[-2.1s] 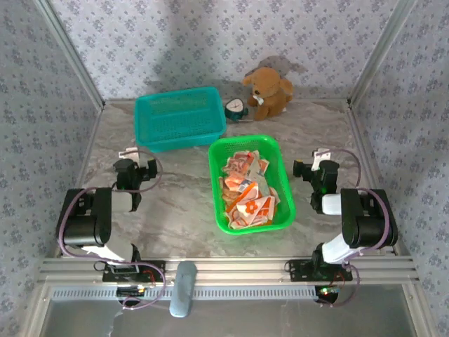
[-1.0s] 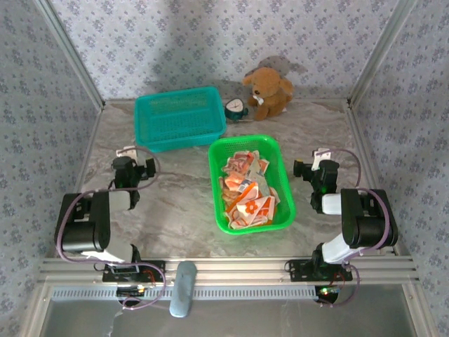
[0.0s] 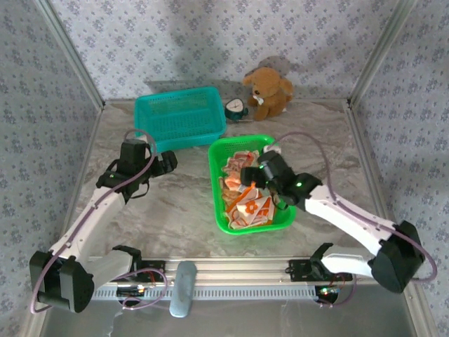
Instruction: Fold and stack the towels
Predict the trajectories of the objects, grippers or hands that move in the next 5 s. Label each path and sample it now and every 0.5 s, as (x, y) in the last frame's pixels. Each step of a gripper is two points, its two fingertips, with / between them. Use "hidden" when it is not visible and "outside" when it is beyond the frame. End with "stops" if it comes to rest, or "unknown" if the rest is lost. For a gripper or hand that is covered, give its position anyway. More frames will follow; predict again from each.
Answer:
green plastic basket: (251, 184) (256, 183) (283, 171) (317, 153) (326, 136) stops
orange and white lion towel: (250, 206) (256, 204) (281, 190) (313, 168) (322, 150) (321, 150) (291, 133) (261, 117) (234, 120) (229, 185) (232, 184)
multicolored patterned towel: (248, 180) (253, 178) (278, 166) (310, 149) (320, 134) stops
robot's left gripper: (148, 166)/(171, 158) (149, 170)/(172, 162) (147, 170)/(171, 161) (146, 163)/(170, 154) (146, 160)/(170, 151) (147, 158)/(171, 149) (145, 157)/(170, 148) (141, 156)/(166, 146) (130, 159)/(156, 150) (139, 173)/(164, 165) (180, 194)/(193, 192)
robot's right gripper: (247, 172)/(272, 172) (240, 190)/(261, 191) (291, 177)/(306, 183) (320, 148)/(334, 155) (326, 124)/(344, 132) (309, 148)/(325, 153) (325, 134)/(325, 134) (319, 63)/(320, 63) (245, 81)/(246, 81) (263, 162)/(279, 165) (260, 167)/(276, 169)

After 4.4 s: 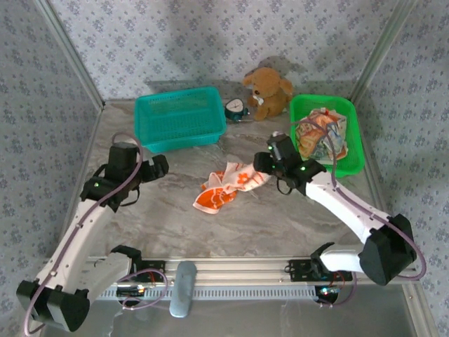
orange and white lion towel: (229, 185) (232, 184) (234, 183) (233, 182) (212, 167) (225, 152) (220, 168) (212, 178) stops
robot's left gripper: (136, 170)/(162, 162) (175, 192)/(189, 190) (194, 202)/(204, 200) (204, 193)/(204, 193) (208, 138)/(208, 138) (228, 116)/(228, 116) (191, 176)/(191, 176) (179, 197)/(179, 197) stops
robot's right gripper: (258, 159)/(272, 161) (261, 166)/(277, 169) (257, 168)/(274, 171) (256, 169)/(272, 171) (249, 171)/(265, 172) (248, 173)/(264, 173) (262, 169)/(278, 171) (234, 195)/(246, 196) (219, 173)/(231, 174) (213, 188)/(225, 188) (217, 188)/(229, 189)

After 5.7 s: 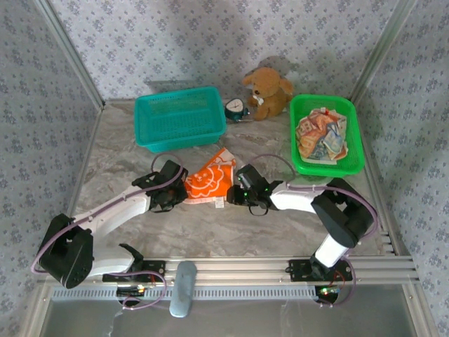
orange and white lion towel: (212, 180) (212, 179) (211, 172) (205, 157) (211, 155) (218, 153) (223, 157) (225, 167) (227, 178) (228, 183) (228, 184)
robot's left gripper: (180, 196)/(180, 196) (179, 196)/(180, 196) (179, 174)/(179, 174) (177, 121)/(177, 121) (169, 92)/(169, 92) (170, 109)/(170, 109) (178, 122)/(178, 122) (190, 122)/(190, 122) (193, 153)/(193, 152) (198, 189)/(199, 189) (199, 204)/(199, 204)
robot's right gripper: (229, 196)/(236, 197) (232, 196)/(233, 196) (237, 179)/(238, 179) (241, 123)/(242, 123) (257, 92)/(257, 92) (256, 101)/(257, 101) (267, 118)/(268, 117) (262, 110)/(262, 111) (259, 145)/(259, 145) (262, 183)/(262, 183) (261, 198)/(262, 199)

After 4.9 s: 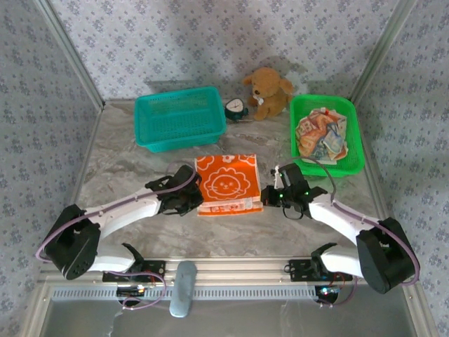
orange and white lion towel: (228, 184) (228, 186) (228, 188) (228, 189) (227, 190) (226, 192) (224, 194) (224, 197) (224, 201) (224, 206) (224, 207)
robot's left gripper: (199, 202)/(199, 201) (199, 209)/(199, 208) (199, 209)/(199, 209) (201, 196)/(202, 196) (200, 211)/(200, 210) (198, 219)/(201, 217) (192, 208)/(201, 203) (198, 211)/(199, 210) (195, 224)/(197, 223) (197, 183)/(197, 183) (195, 184)/(195, 184)
robot's right gripper: (261, 197)/(262, 197) (261, 205)/(262, 205) (262, 204)/(262, 204) (264, 193)/(265, 193) (265, 200)/(266, 200) (261, 210)/(267, 211) (256, 201)/(263, 201) (245, 205)/(248, 205) (249, 225)/(253, 225) (247, 183)/(250, 184) (249, 180)/(251, 180)

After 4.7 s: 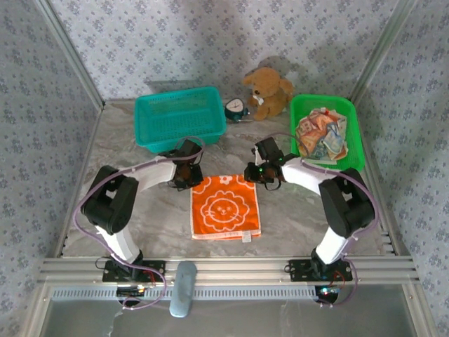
robot's left gripper: (195, 183)/(196, 183) (194, 183)/(194, 183) (188, 178)/(194, 176) (189, 181)/(196, 179) (193, 179)/(193, 179) (194, 165)/(194, 165) (191, 180)/(192, 180) (183, 197)/(197, 194) (187, 194)/(195, 191) (191, 197)/(195, 195) (194, 195)/(194, 195)
robot's right gripper: (246, 177)/(249, 177) (249, 178)/(252, 179) (249, 170)/(256, 171) (249, 174)/(256, 175) (250, 175)/(251, 175) (255, 162)/(255, 162) (258, 182)/(258, 182) (254, 196)/(265, 196) (253, 188)/(260, 188) (253, 192)/(259, 193) (256, 195)/(256, 195)

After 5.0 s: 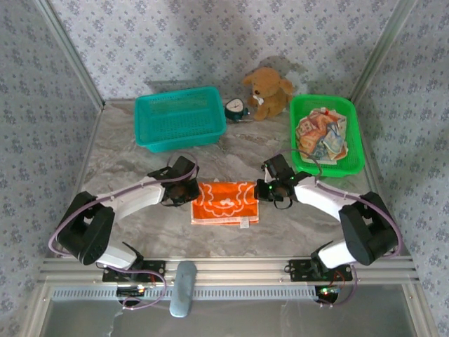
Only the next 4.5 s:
orange and white lion towel: (224, 204) (225, 205) (225, 207) (224, 209) (224, 210) (225, 210) (226, 209) (213, 196) (196, 160) (185, 113)
robot's left gripper: (194, 195)/(194, 195) (191, 199)/(191, 199) (189, 213)/(190, 213) (184, 221)/(193, 217) (186, 207)/(198, 202) (191, 213)/(203, 209) (199, 210)/(203, 209) (191, 200)/(191, 200) (181, 140)/(182, 140) (173, 88)/(173, 88)
robot's right gripper: (256, 195)/(256, 195) (258, 195)/(259, 195) (259, 212)/(259, 212) (258, 217)/(265, 218) (251, 204)/(259, 204) (246, 208)/(253, 208) (248, 208)/(255, 207) (250, 190)/(271, 192) (253, 176)/(275, 179) (255, 173)/(277, 177)

